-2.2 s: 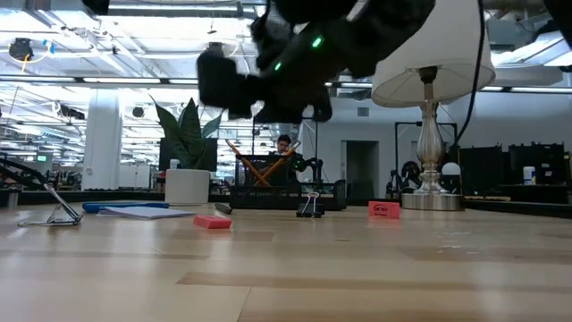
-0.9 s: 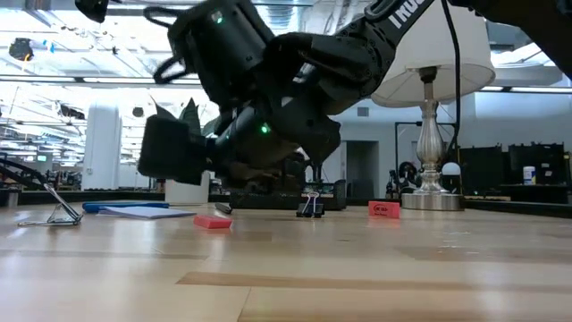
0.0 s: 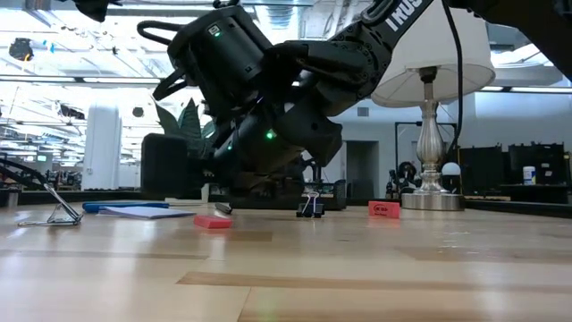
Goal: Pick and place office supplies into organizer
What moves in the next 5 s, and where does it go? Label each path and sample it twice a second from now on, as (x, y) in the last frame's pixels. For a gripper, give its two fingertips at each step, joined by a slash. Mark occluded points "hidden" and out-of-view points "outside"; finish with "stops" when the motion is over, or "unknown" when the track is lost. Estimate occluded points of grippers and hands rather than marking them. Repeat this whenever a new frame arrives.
robot's right gripper: (188, 191)/(225, 192) (194, 188)/(230, 186) (198, 188)/(232, 188) (197, 198)/(231, 198) (202, 207)/(237, 207) (203, 222)/(238, 223) (208, 224)/(237, 224) (221, 225)/(224, 225) (221, 226)/(224, 226) (212, 217)/(215, 217) (204, 207)/(208, 207)

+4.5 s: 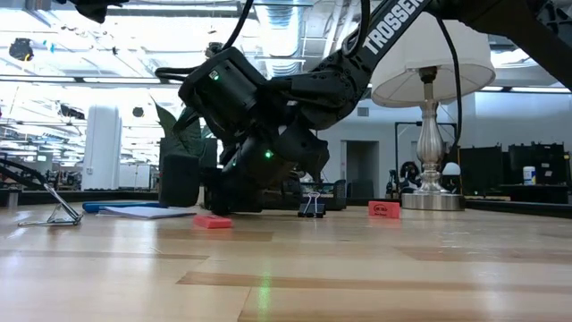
black pen: (219, 208) (215, 206) (211, 200) (211, 147) (227, 94) (247, 100) (266, 106) (279, 114) (282, 123) (285, 132) (284, 132)
robot's right gripper: (212, 217)/(215, 217) (204, 207)/(208, 207) (207, 199)/(211, 199) (209, 150)/(213, 150) (235, 85)/(238, 85) (270, 84)/(272, 83) (281, 97)/(282, 97) (290, 107)/(291, 106) (294, 116)/(295, 115) (296, 121)/(296, 120) (296, 122)/(296, 121)

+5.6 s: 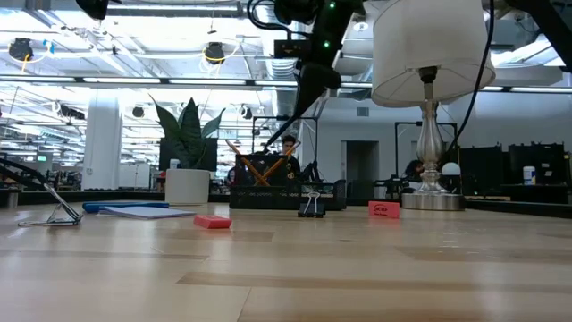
black pen: (283, 128) (282, 129) (287, 133) (286, 133) (286, 132) (286, 148) (285, 162) (284, 163) (282, 166) stops
robot's left gripper: outside outside outside outside outside outside outside outside outside outside (134, 57)/(131, 55)
robot's right gripper: (296, 114)/(296, 114) (294, 115)/(294, 115) (300, 119)/(299, 119) (297, 118)/(296, 118) (298, 119)/(297, 119) (295, 124)/(295, 124) (294, 150)/(293, 149) (293, 146)/(290, 145) (290, 138)/(287, 134) (299, 130)/(300, 126) (328, 124)/(327, 119)

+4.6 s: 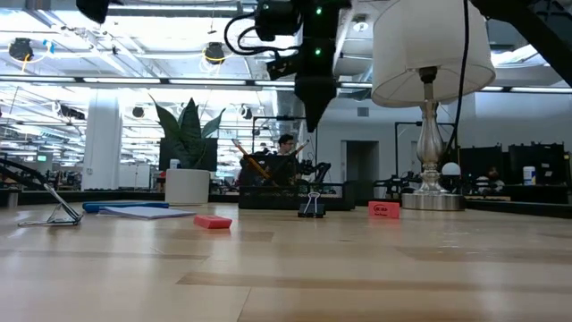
robot's left gripper: outside (133, 68)/(130, 66) (136, 97)/(133, 97) (119, 136)/(118, 135) (108, 166)/(107, 166) (105, 191)/(104, 194) (108, 192)/(108, 194) (106, 191)/(105, 194) (90, 206)/(89, 210) (92, 212)/(92, 215) (96, 213)/(96, 213)
robot's right gripper: (309, 130)/(309, 127) (339, 120)/(338, 114) (387, 91)/(390, 81) (426, 95)/(434, 89) (423, 96)/(430, 90) (424, 96)/(430, 89) (425, 94)/(431, 86) stops

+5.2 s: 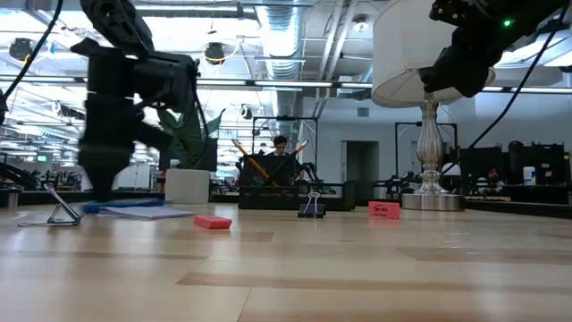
blue-handled scissors: (137, 205) (156, 185) (175, 127) (208, 84) (230, 81) (225, 90) (234, 96) (242, 101) (259, 104) (251, 115) (239, 130)
robot's left gripper: (107, 206)/(107, 206) (120, 185)/(120, 185) (144, 125)/(144, 125) (177, 82)/(177, 82) (209, 68)/(209, 68) (212, 70)/(212, 70) (220, 100)/(220, 100) (230, 80)/(230, 80) (249, 83)/(249, 84) (241, 94)/(241, 94) (233, 107)/(233, 107)
robot's right gripper: (426, 90)/(431, 82) (426, 90)/(431, 82) (426, 90)/(431, 82) (427, 90)/(431, 82) (427, 90)/(431, 82) (433, 102)/(437, 94) (435, 105)/(440, 97) (435, 105)/(440, 97) (438, 108)/(442, 100) (438, 112)/(442, 104) (440, 112)/(444, 104)

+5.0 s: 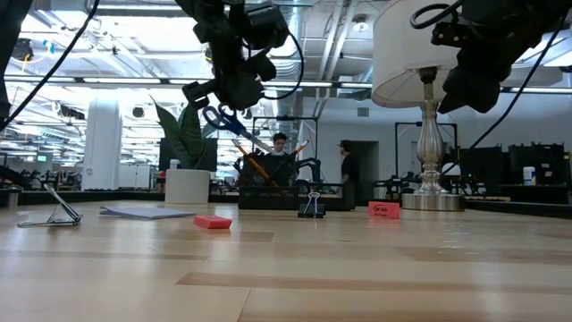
blue-handled scissors: (239, 130) (244, 137) (249, 145) (254, 153) stops
robot's left gripper: (233, 107)/(233, 107) (237, 116)/(237, 116) (246, 124)/(245, 124) (252, 120)/(248, 121) (258, 118)/(249, 122) (268, 76)/(260, 85) (244, 24)/(246, 26) outside outside outside outside
robot's right gripper: (440, 112)/(444, 104) (440, 111)/(444, 104) (440, 111)/(443, 103) (439, 111)/(443, 103) (439, 111)/(443, 103) (439, 111)/(443, 104) (428, 107)/(434, 101) (413, 75)/(422, 77) (370, 68)/(370, 77) (340, 142)/(342, 145) (324, 157)/(326, 160)

